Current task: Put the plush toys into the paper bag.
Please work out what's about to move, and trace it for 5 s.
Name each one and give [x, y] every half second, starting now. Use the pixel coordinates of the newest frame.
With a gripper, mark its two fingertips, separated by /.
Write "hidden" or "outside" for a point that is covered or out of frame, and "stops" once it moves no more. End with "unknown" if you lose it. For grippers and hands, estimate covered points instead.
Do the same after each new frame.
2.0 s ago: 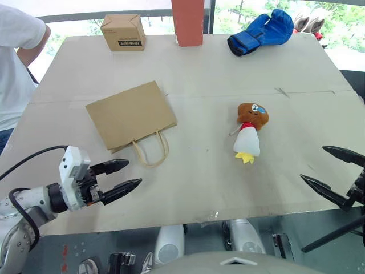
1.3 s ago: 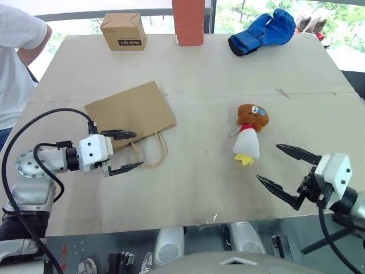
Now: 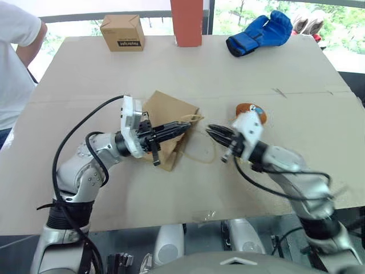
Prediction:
brown paper bag: [162, 130] [167, 131] [163, 122] [164, 121] [164, 121] [165, 123] [166, 125] [164, 127] [167, 128] [168, 128] [165, 130]
white plush toy with red and yellow ends: [246, 143] [246, 143] [246, 143] [246, 143] [242, 142] [221, 137] [199, 133] [177, 129] hidden hidden hidden
brown bear plush toy: [252, 116] [252, 116] [252, 116] [252, 116] [252, 116] [252, 116] [252, 116] [252, 116] [252, 116] [250, 117] [198, 124]
left gripper: [190, 123]/[192, 124] [195, 104]/[197, 105] [169, 70]/[171, 72] [173, 80]/[174, 82] [177, 83]/[179, 85] [183, 84]/[185, 86] [189, 85]/[190, 86] [188, 97]/[190, 99] [176, 91]/[178, 93] [179, 86]/[180, 87] [189, 82]/[191, 84]
right gripper: [208, 126]/[205, 130] [177, 133]/[175, 138] [177, 124]/[169, 137] [211, 117]/[196, 134] [245, 136]/[235, 143] [221, 130]/[213, 138] [197, 125]/[191, 132] [176, 118]/[171, 129] [249, 100]/[234, 114] [255, 111]/[251, 115] [197, 116]/[194, 122]

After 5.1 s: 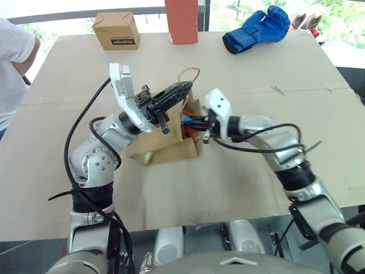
brown paper bag: [164, 130] [161, 129] [163, 131] [165, 134] [178, 124] [198, 108] [191, 105] [192, 102] [196, 99] [202, 111] [209, 123]
white plush toy with red and yellow ends: hidden hidden hidden hidden hidden [204, 116] [196, 111] hidden hidden hidden hidden
brown bear plush toy: [188, 125] [180, 126] [182, 128] [184, 130] [191, 117] [207, 101] [199, 96] [196, 92] [198, 86] [206, 103] [214, 119]
left gripper: [192, 82]/[193, 84] [185, 86]/[186, 88] [172, 88]/[174, 90] [160, 89]/[161, 91] [163, 80]/[165, 83] [173, 85]/[176, 89] [161, 110]/[169, 123] [174, 110]/[187, 124] [180, 106]/[184, 107] [170, 112]/[175, 120] [160, 117]/[167, 133]
right gripper: [186, 117]/[182, 123] [184, 120]/[182, 124] [195, 123]/[194, 126] [207, 127]/[206, 128] [217, 100]/[212, 104] [234, 94]/[223, 101] [234, 122]/[230, 128] [197, 121]/[194, 124] [202, 124]/[200, 127] [247, 132]/[237, 148] [292, 140]/[274, 169]

